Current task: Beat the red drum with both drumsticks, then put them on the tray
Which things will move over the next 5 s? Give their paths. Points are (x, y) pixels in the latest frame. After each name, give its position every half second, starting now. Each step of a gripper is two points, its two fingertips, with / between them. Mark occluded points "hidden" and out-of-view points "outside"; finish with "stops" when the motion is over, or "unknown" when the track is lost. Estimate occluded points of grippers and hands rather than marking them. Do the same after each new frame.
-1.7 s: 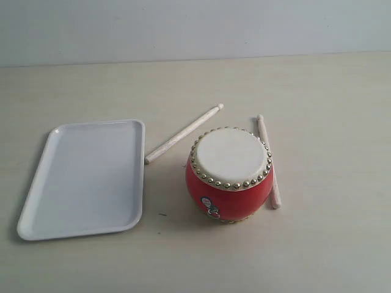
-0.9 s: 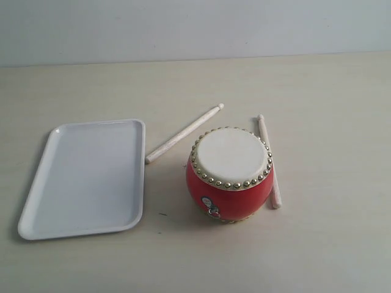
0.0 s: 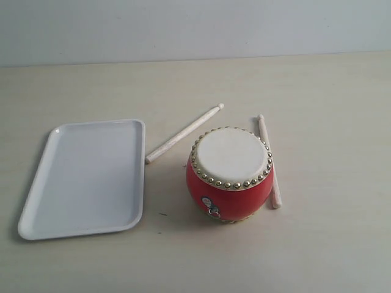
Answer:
robot's left gripper: outside outside outside outside (52, 57)/(53, 58) (97, 86)/(98, 87) (154, 107)/(154, 107) (169, 118)/(170, 119) (161, 127)/(174, 138) (159, 143)/(175, 156) (156, 151)/(171, 165)

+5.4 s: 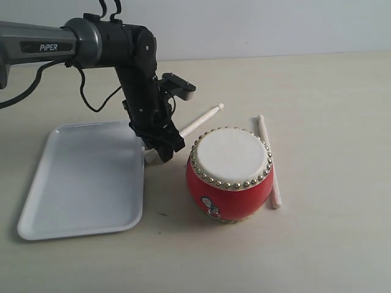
wooden drumstick: (185, 133) (185, 133) (186, 130) (202, 92) (183, 56) (142, 69) (133, 79) (133, 93) stops
robot's left gripper: (155, 149)/(169, 163) (154, 148)/(168, 162) (156, 151)/(161, 157) (173, 119)/(180, 123) (162, 98)/(171, 100) (123, 127)/(133, 131) (115, 134)/(124, 139) (110, 159)/(119, 164) stops
robot's right gripper: outside outside outside outside outside outside outside outside outside (327, 160)/(327, 160) (293, 144)/(299, 144)

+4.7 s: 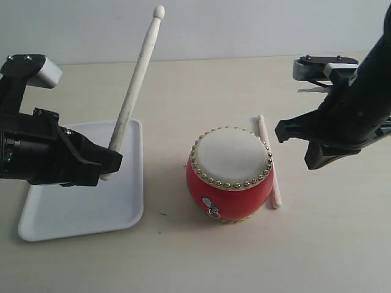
wooden drumstick: (133, 94) (132, 94) (132, 93) (131, 92) (130, 90) (129, 89) (128, 88) (127, 84) (126, 83) stops
wooden drumstick: (269, 161) (269, 161) (269, 161) (270, 161) (273, 162) (289, 165) (306, 167) (313, 167) stops
robot's left gripper: (112, 158)/(121, 163) (112, 158)/(121, 163) (111, 158)/(121, 162) (111, 157)/(121, 162) (110, 154)/(120, 159) (110, 154)/(119, 159) (109, 152)/(119, 157) (108, 150)/(118, 154) (107, 147)/(116, 151) stops
robot's right gripper: (312, 166)/(312, 166) (299, 144)/(310, 145) (276, 129)/(295, 131) (262, 133)/(278, 133) (262, 142)/(278, 142) (290, 146)/(299, 144) (293, 145)/(304, 145) (295, 131)/(308, 130) (322, 186)/(344, 185) (312, 189)/(335, 188) (313, 199)/(337, 199)

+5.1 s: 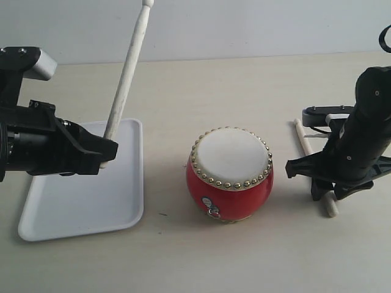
wooden drumstick: (125, 82) (121, 80) (101, 71) (42, 88) (36, 108) (25, 136) (1, 104) (55, 146) (63, 144) (81, 147) (131, 170)
wooden drumstick: (315, 167) (320, 158) (339, 112) (310, 123) (303, 177) (319, 165) (316, 161) (312, 173) (315, 158) (324, 139) (344, 126)
robot's left gripper: (107, 146)/(117, 150) (107, 146)/(117, 150) (99, 125)/(109, 129) (5, 158)/(18, 161) outside/(3, 176) outside outside (5, 215)/(16, 223) (15, 196)/(26, 205) (25, 198)/(34, 208) (83, 205)/(89, 217)
robot's right gripper: (313, 197)/(337, 197) (320, 197)/(331, 197) (346, 156)/(358, 153) (325, 156)/(336, 152) (324, 228)/(334, 222) (346, 215)/(356, 208) (343, 211)/(353, 203) (339, 221)/(349, 213) (358, 246)/(369, 238) (348, 193)/(358, 185) (373, 196)/(385, 188)

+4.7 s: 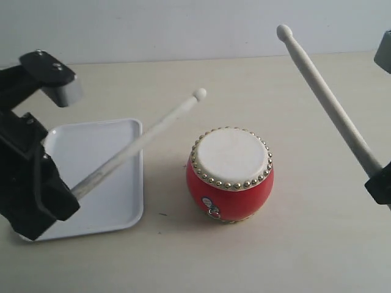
wooden drumstick: (113, 163) (143, 174) (160, 173) (133, 151) (150, 211) (142, 178) (133, 146) (147, 151) (163, 191) (106, 176) hidden
wooden drumstick: (343, 124) (344, 128) (338, 131) (326, 125) (380, 105) (358, 140) (335, 176) (333, 178) (341, 163) (304, 175) (200, 148)
robot's left gripper: (60, 200)/(67, 211) (92, 207)/(99, 219) (114, 195)/(122, 206) (94, 205)/(102, 217) (104, 250)/(111, 262) (60, 170)/(68, 184) (51, 170)/(59, 184) (123, 243)/(128, 253) (111, 250)/(116, 262) (91, 234)/(97, 246) outside/(8, 242)
robot's right gripper: (369, 193)/(381, 185) (373, 197)/(385, 189) (351, 208)/(362, 201) (349, 167)/(360, 160) (366, 159)/(378, 152) (324, 269)/(333, 263) outside (364, 239)/(375, 231) (346, 249)/(357, 242) (334, 254)/(344, 247) (194, 204)/(205, 201)

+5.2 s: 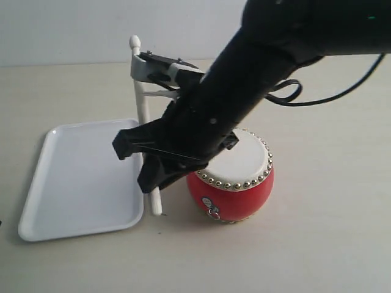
wooden drumstick: hidden hidden (51, 155) (52, 157) (54, 161) (56, 165) (57, 166) stops
wooden drumstick: (145, 126) (134, 138) (124, 149) (119, 155) (120, 157) (120, 159) (120, 160) (120, 160) (120, 160) (123, 160) (126, 159)
robot's left gripper: outside (24, 214)/(34, 212) (43, 202)/(52, 199) (45, 211)/(55, 208) (47, 225)/(57, 222) (49, 218)/(59, 214) (49, 218)/(59, 215) (49, 218)/(59, 215) (49, 218)/(59, 215) (49, 216)/(59, 213) (52, 219)/(61, 216)
robot's right gripper: (142, 190)/(154, 188) (113, 177)/(125, 177) (113, 187)/(124, 187) (111, 192)/(122, 193) (111, 194)/(122, 195) (110, 196)/(121, 197) (111, 198)/(122, 199) (111, 198)/(122, 199) (111, 198)/(122, 199) (114, 198)/(124, 199) (119, 198)/(130, 198)

